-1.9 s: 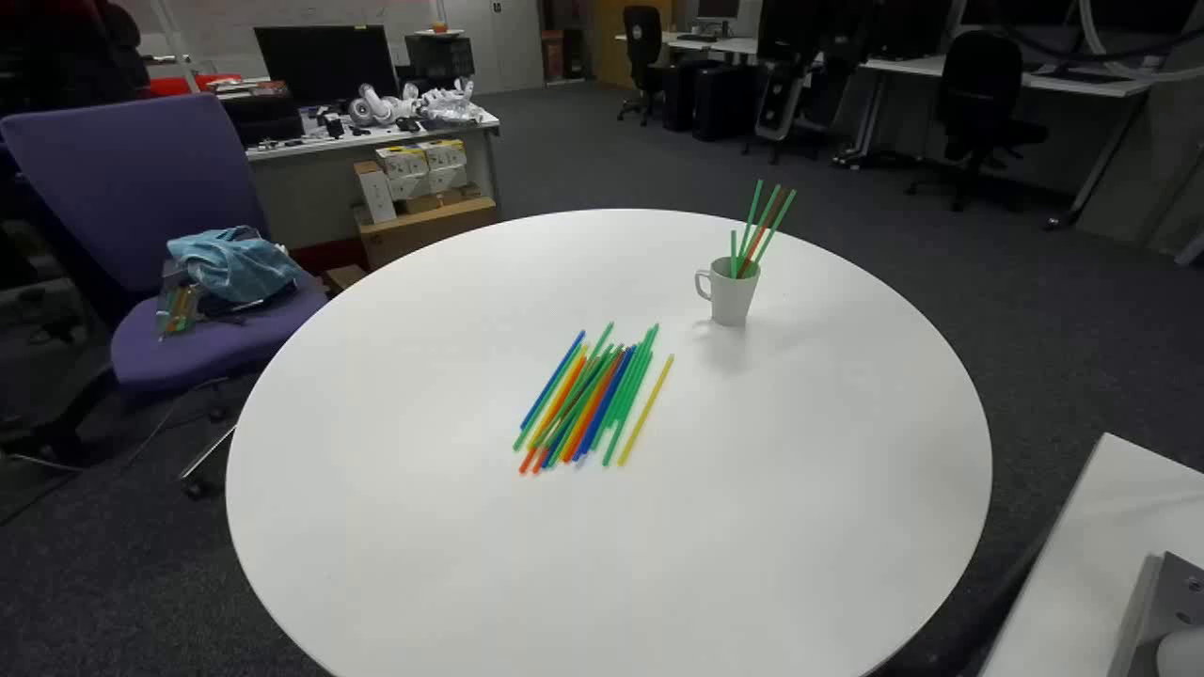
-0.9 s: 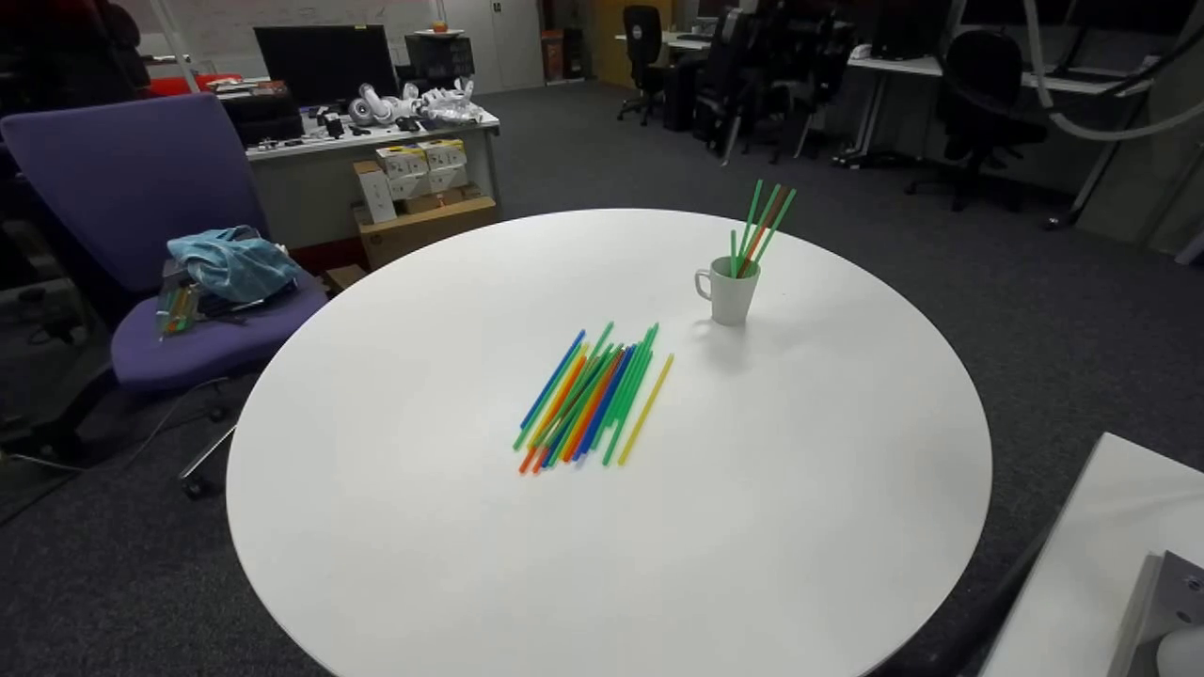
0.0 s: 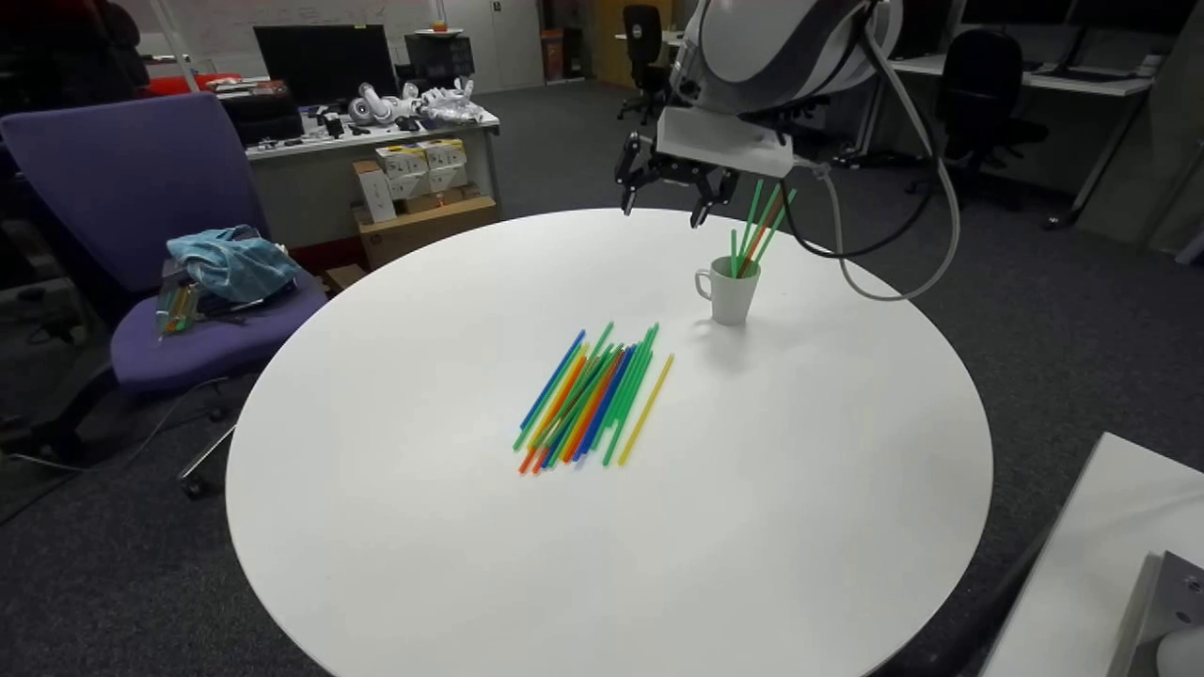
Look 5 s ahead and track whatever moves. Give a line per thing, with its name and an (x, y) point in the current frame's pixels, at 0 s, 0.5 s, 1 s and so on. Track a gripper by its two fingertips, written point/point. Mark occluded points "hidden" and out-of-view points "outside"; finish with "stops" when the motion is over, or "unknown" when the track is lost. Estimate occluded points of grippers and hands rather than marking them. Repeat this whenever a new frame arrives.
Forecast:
gripper: (690, 223)/(629, 212) (686, 220)/(624, 209) (686, 223)/(624, 212) (710, 261)/(647, 251) (722, 315)/(663, 305) (721, 351)/(666, 343) (722, 358)/(667, 349) (731, 378)/(679, 369) (730, 380)/(681, 372) (723, 377)/(676, 369) (720, 373)/(673, 364)

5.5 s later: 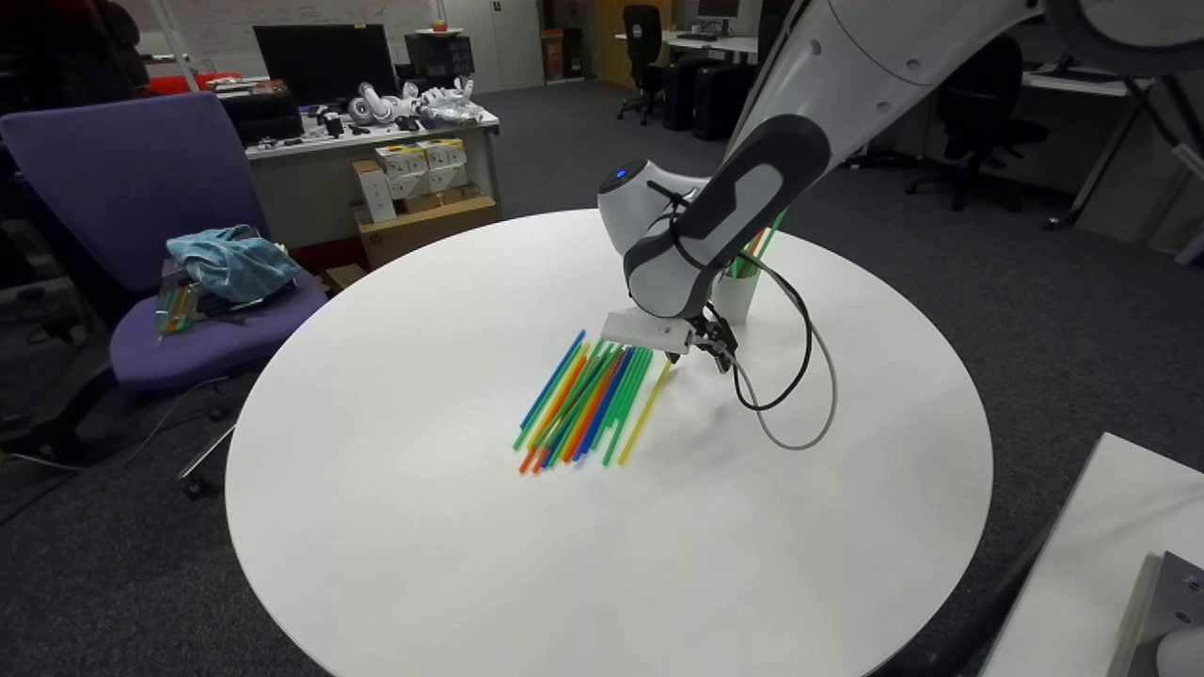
yellow straw: (647, 410) (641, 410) (638, 408) (637, 408) (636, 408) (634, 405) (633, 404) (631, 404) (630, 403) (638, 402) (641, 373)
blue straw: (553, 378) (553, 378) (553, 378) (553, 378) (553, 378) (553, 378) (553, 378) (553, 378) (550, 380) (517, 378) (500, 377)
gripper: (723, 369)/(677, 360) (721, 369)/(676, 360) (711, 369)/(665, 359) (712, 365)/(667, 354) (707, 366)/(663, 353) (690, 360)/(647, 346) (687, 358)/(644, 343) (687, 363)/(644, 348) (688, 365)/(645, 351) (676, 363)/(657, 357) (666, 356)/(666, 356)

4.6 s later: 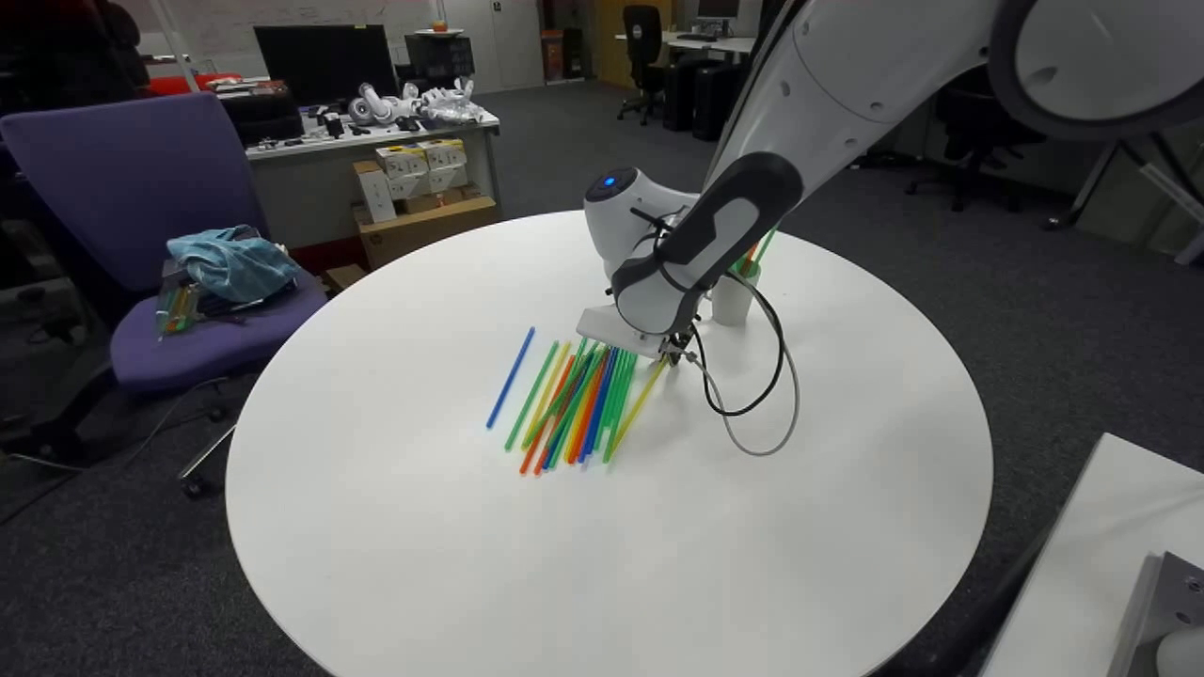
yellow straw: (640, 402) (641, 365) (643, 328) (648, 289) (684, 217) (750, 189) (797, 188) (791, 201) (777, 216) (764, 228) (756, 236)
green straw: (628, 406) (644, 415) (660, 423) (677, 431) (705, 444) (727, 454) (743, 462) stops
blue straw: (510, 378) (498, 377) (485, 375) stops
gripper: (673, 362)/(659, 357) (666, 353)/(666, 353) (673, 321)/(672, 321) (694, 232)/(693, 231) (729, 120)/(729, 120) (786, 72)/(786, 72) (822, 70)/(822, 70) (794, 107)/(794, 107) (790, 114)/(790, 114) (786, 130)/(786, 130) (782, 140)/(781, 140)

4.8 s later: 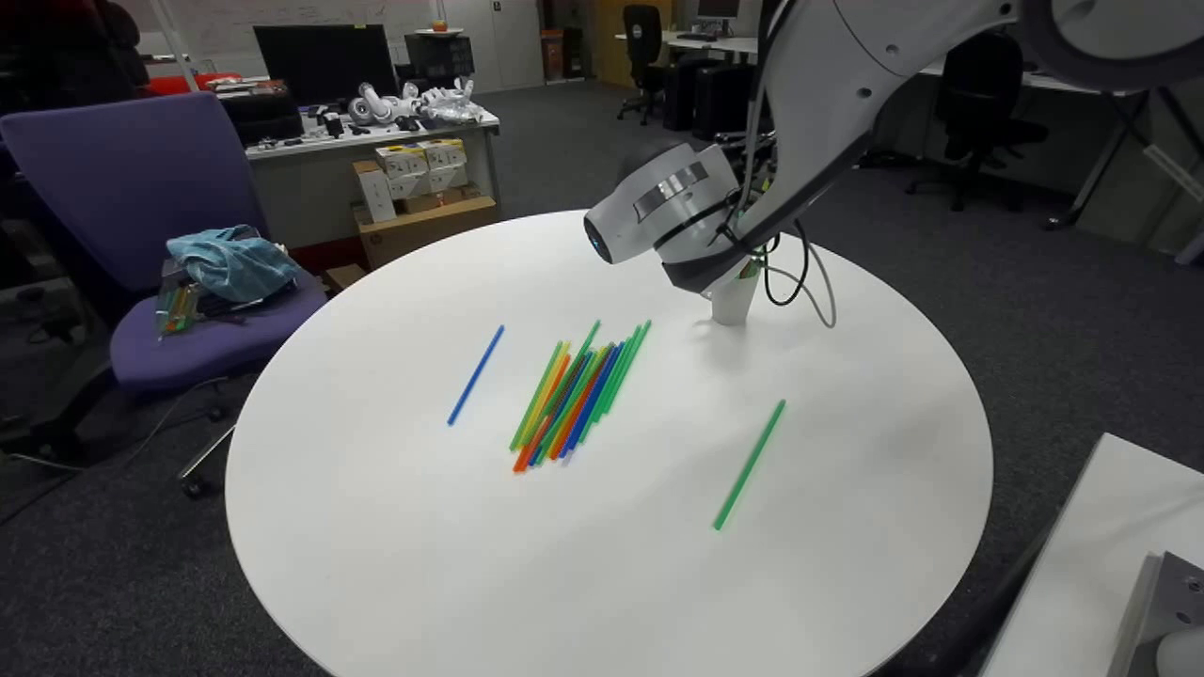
gripper: (784, 133)/(784, 133) (774, 163)/(774, 163) (774, 199)/(755, 189) (739, 221)/(698, 202) (713, 225)/(671, 204) (687, 300)/(637, 283) (722, 372)/(660, 362) (747, 381)/(680, 374) stops

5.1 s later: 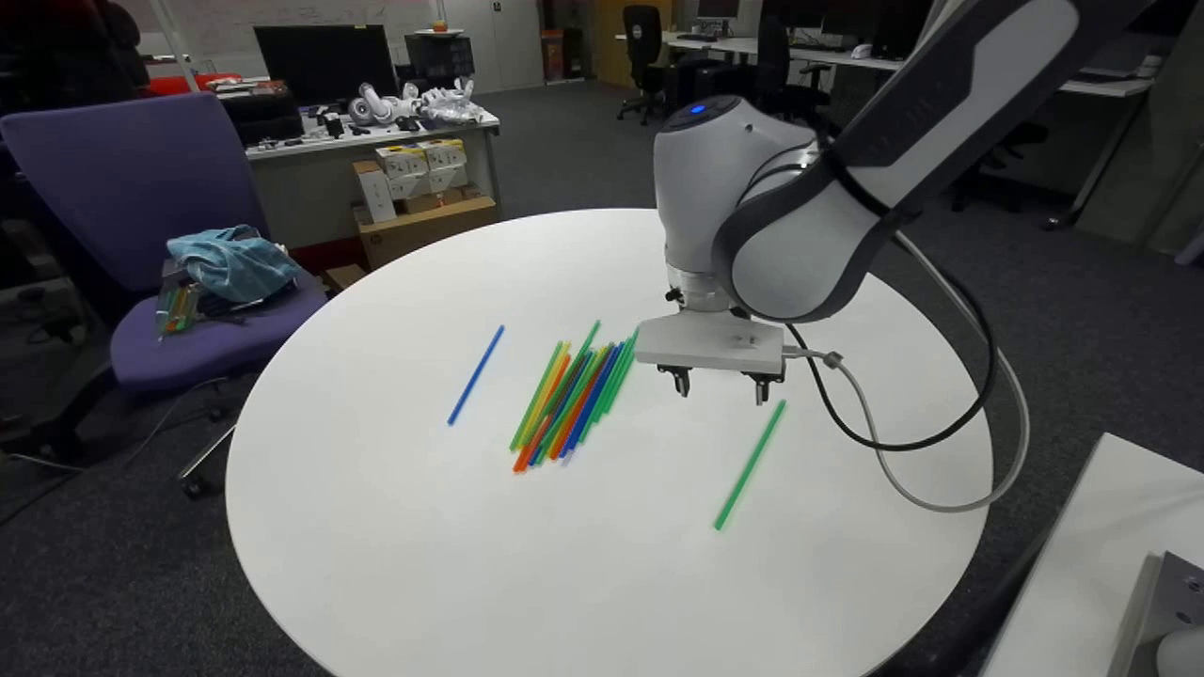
green straw: (751, 464) (751, 464) (751, 464) (751, 464) (751, 464) (750, 464) (747, 463) (759, 426) (773, 322) hidden hidden
gripper: (755, 398)/(686, 391) (780, 424)/(713, 410) (795, 431)/(730, 414) (794, 444)/(730, 427) (790, 447)/(729, 429) (776, 447)/(741, 437) (755, 439)/(754, 438) (770, 401)/(769, 400) (790, 287)/(789, 287) (799, 203)/(798, 203) (814, 163)/(813, 163)

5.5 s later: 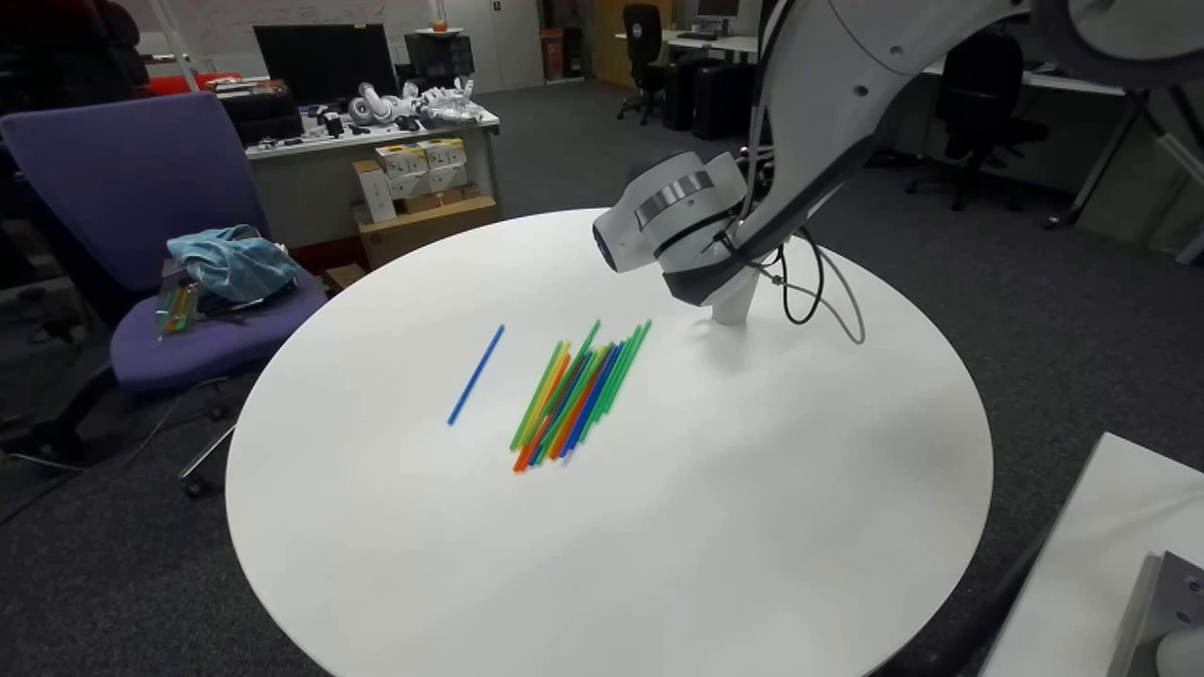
gripper: (816, 148)/(815, 148) (792, 177)/(791, 176) (780, 185)/(780, 184) (770, 218)/(762, 212) (767, 215)/(741, 193) (734, 198)/(702, 165) (681, 216)/(644, 181) (643, 269)/(603, 231) (633, 323)/(598, 281) (638, 424)/(596, 385) (680, 383)/(636, 358)

